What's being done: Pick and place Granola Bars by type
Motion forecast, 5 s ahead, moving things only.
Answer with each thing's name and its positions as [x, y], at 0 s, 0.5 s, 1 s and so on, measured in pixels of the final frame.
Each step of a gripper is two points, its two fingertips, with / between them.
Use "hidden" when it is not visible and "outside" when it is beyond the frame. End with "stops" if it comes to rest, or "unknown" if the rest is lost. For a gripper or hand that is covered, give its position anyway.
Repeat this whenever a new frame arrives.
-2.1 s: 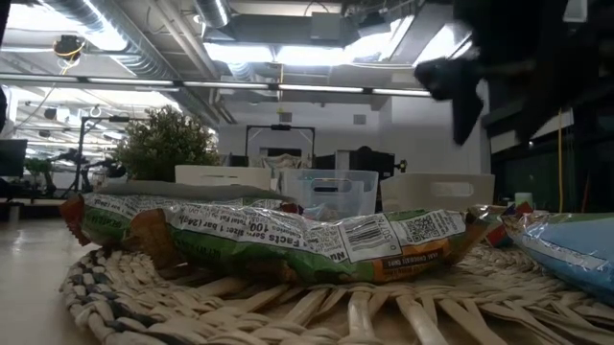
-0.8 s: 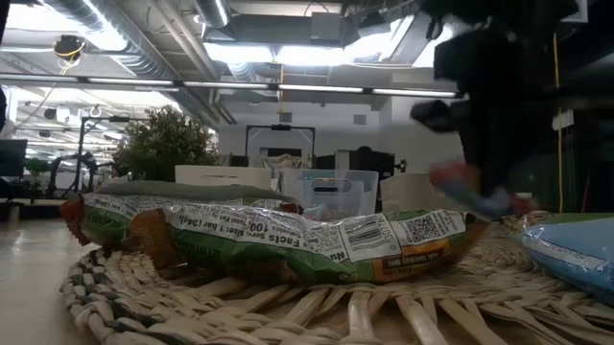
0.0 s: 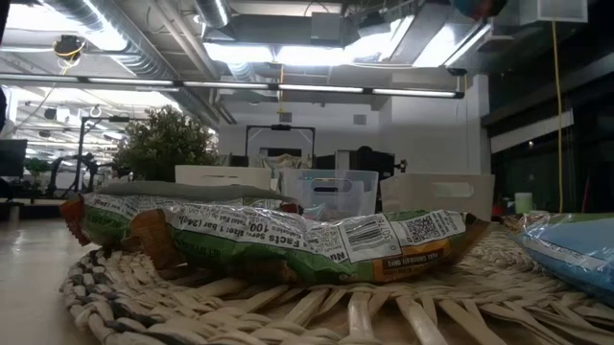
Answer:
blue and red snack bar: [477, 4] [415, 3] [360, 52] [349, 112] [338, 172] [332, 208] stops
robot's right gripper: outside outside [360, 45]/[360, 46] [330, 125]/[330, 126] [330, 122]/[331, 125] [401, 20]/[401, 28] outside outside outside outside outside

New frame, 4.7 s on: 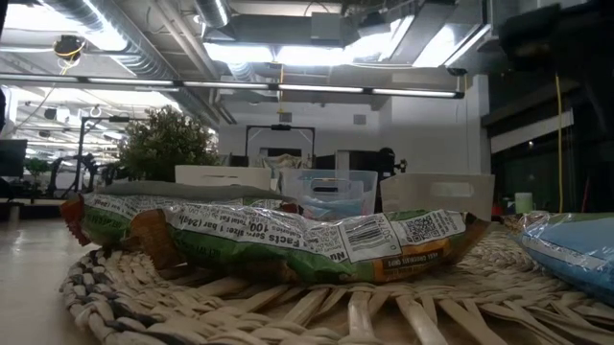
red patterned snack bar: hidden hidden hidden hidden hidden hidden hidden hidden [351, 67] [327, 138] [324, 213]
robot's right gripper: outside outside outside outside outside outside outside outside [372, 64]/[372, 65] [351, 142]/[351, 143] [347, 140]/[348, 143]

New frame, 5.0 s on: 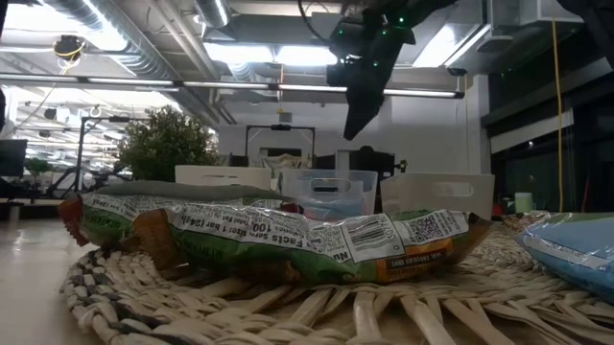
green granola bar with red ends: [180, 217] [180, 217] [180, 217] [180, 217] [180, 217] [180, 217] [171, 208] [160, 196] [149, 185] hidden hidden
green granola bar with orange ends: [310, 245] [310, 245] [310, 245] [310, 245] [310, 245] [310, 245] [290, 243] [265, 241] [241, 239] stops
blue and purple oatmeal bar: [590, 253] [590, 253] [590, 253] [590, 253] [590, 253] [590, 253] [580, 257] [567, 263] [555, 268] stops
round woven placemat: [358, 283] [358, 283] [358, 283] [358, 283] [358, 283] [358, 283] [345, 281] [329, 280] [313, 278] stops
robot's left gripper: outside outside outside outside [219, 88]/[214, 68] [214, 141]/[210, 128] [226, 186]/[215, 182] [221, 247]/[208, 265] [170, 230]/[170, 231] [257, 32]/[258, 32] outside
robot's right gripper: [347, 140]/[348, 143] [372, 57]/[371, 65] outside outside outside outside outside outside stops

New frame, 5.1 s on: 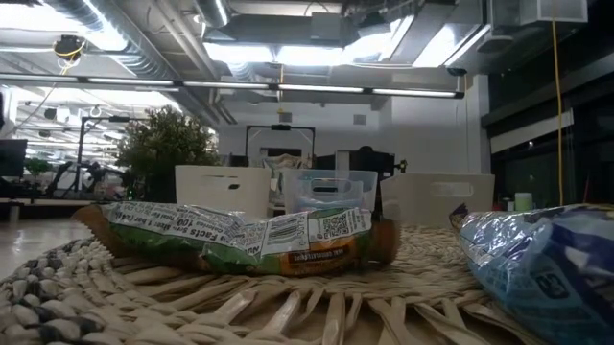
green granola bar with red ends: hidden hidden [326, 85] [332, 119] [335, 175] [336, 197] stops
green granola bar with orange ends: [241, 239] [241, 239] [241, 239] [241, 239] [241, 239] [241, 239] [241, 239] [241, 239] [241, 239] [246, 241] [260, 241]
robot's left gripper: outside outside [340, 78]/[341, 77] [341, 123]/[344, 122] [332, 92]/[346, 82] outside outside [205, 60]/[165, 11] [205, 193]/[145, 171] [231, 244]/[171, 232] [225, 281]/[197, 282]

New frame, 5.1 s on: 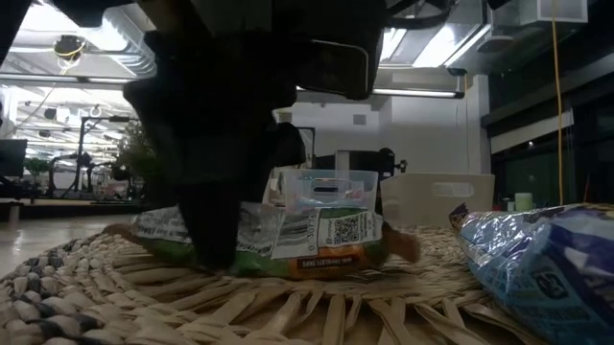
green granola bar with orange ends: [263, 241] [197, 2] hidden hidden hidden hidden [247, 93] [249, 129] hidden hidden hidden
blue and purple oatmeal bar: [555, 268] [535, 272] stops
robot's left gripper: [222, 275]/[206, 274] [217, 60]/[215, 55] outside outside outside outside [251, 111]/[252, 111] [242, 133]/[250, 133] [255, 76]/[269, 66] [247, 28]/[260, 12] [235, 24]/[247, 8]

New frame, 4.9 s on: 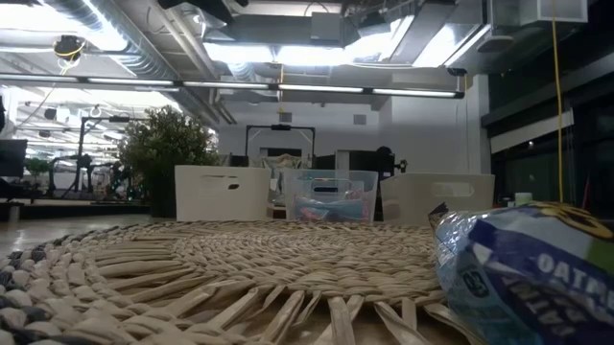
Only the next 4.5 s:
blue and purple oatmeal bar: [535, 272] [535, 272] [523, 276] [510, 228] hidden hidden hidden [416, 115] [423, 127] hidden
robot's left gripper: [235, 26]/[247, 11] [232, 25]/[244, 9] [230, 18]/[242, 2] [230, 18]/[242, 2] [228, 12]/outside [229, 11]/outside [232, 23]/[246, 9] stops
robot's right gripper: outside [547, 68]/[405, 77] [538, 290]/[403, 261] [482, 242]/[460, 239] outside outside outside [428, 118]/[429, 118] [435, 135]/[437, 135] [435, 135]/[439, 137]

